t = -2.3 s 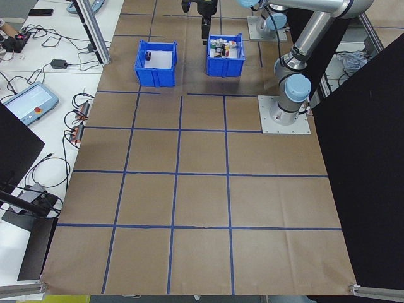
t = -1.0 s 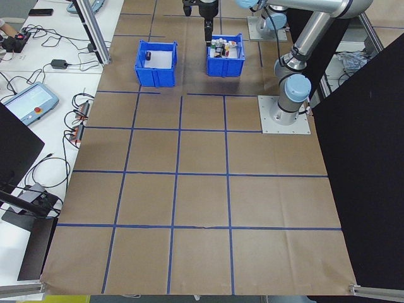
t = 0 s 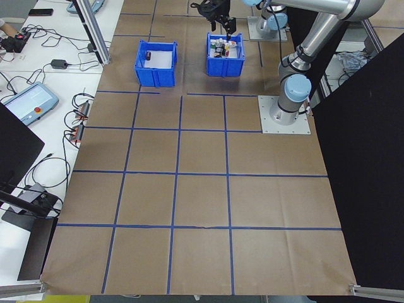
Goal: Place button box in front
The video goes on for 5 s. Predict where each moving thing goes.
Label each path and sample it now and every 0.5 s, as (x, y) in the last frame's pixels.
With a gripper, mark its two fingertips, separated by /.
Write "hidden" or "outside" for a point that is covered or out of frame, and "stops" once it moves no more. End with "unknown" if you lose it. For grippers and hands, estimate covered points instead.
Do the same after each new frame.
nearly empty blue bin: (156, 64) (156, 64) (156, 64) (156, 64) (156, 64) (156, 64) (156, 64) (156, 64) (155, 62) (153, 54) (150, 40)
left gripper: outside outside outside (155, 37)/(173, 39) (161, 49)/(178, 50) (166, 60)/(182, 60) (168, 62)/(181, 62) (170, 63)/(179, 63) (171, 59)/(175, 59) (169, 50)/(172, 50) (165, 40)/(169, 40)
right gripper: (229, 40)/(213, 31) (236, 40)/(220, 34) (243, 41)/(226, 37) (247, 42)/(230, 41) (247, 45)/(230, 44) (247, 48)/(230, 47) (246, 49)/(233, 49) (244, 50)/(236, 50) (242, 47)/(238, 47) (243, 49)/(240, 48) (242, 53)/(239, 53)

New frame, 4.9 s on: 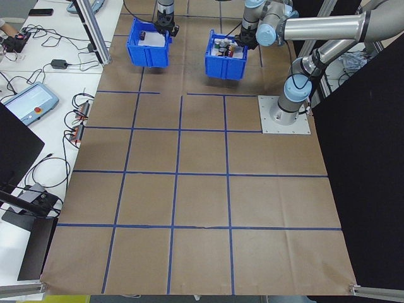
blue bin of buttons: (226, 56) (206, 64) (187, 71) (171, 69) (157, 63) (145, 57) (148, 57) stops
nearly empty blue bin: (149, 44) (155, 25) (160, 6) (168, 0) (177, 0) (185, 0) (187, 0) (189, 1) (193, 5) (197, 10) (201, 22)
left gripper: (165, 40)/(169, 40) outside outside outside outside outside outside outside outside (211, 5)/(214, 5) (215, 16)/(219, 16)
right gripper: (246, 52)/(243, 51) (227, 60)/(224, 59) (208, 68)/(205, 67) (192, 66)/(189, 65) (177, 59)/(174, 59) (164, 53)/(160, 53) (169, 49)/(160, 48) (175, 47)/(162, 43) (183, 46)/(171, 39) (190, 46)/(180, 35) (194, 48)/(188, 39)

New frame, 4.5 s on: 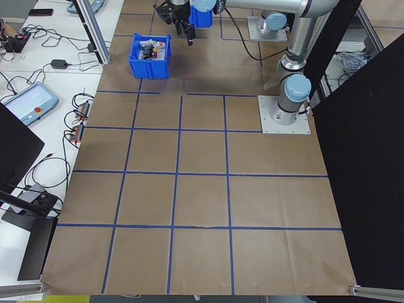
nearly empty blue bin: (196, 9) (200, 21) (205, 33) (207, 40) (208, 45) (210, 50) stops
left gripper: (210, 4)/(213, 4) (215, 16)/(218, 16) (220, 27)/(223, 27) (222, 33)/(226, 33) (222, 38)/(227, 38) (223, 43)/(228, 42) (222, 35)/(228, 33) (221, 24)/(227, 21) outside outside outside
right gripper: (190, 45)/(179, 35) (194, 48)/(187, 39) (197, 51)/(196, 43) (199, 50)/(199, 43) (200, 47)/(200, 41) stops

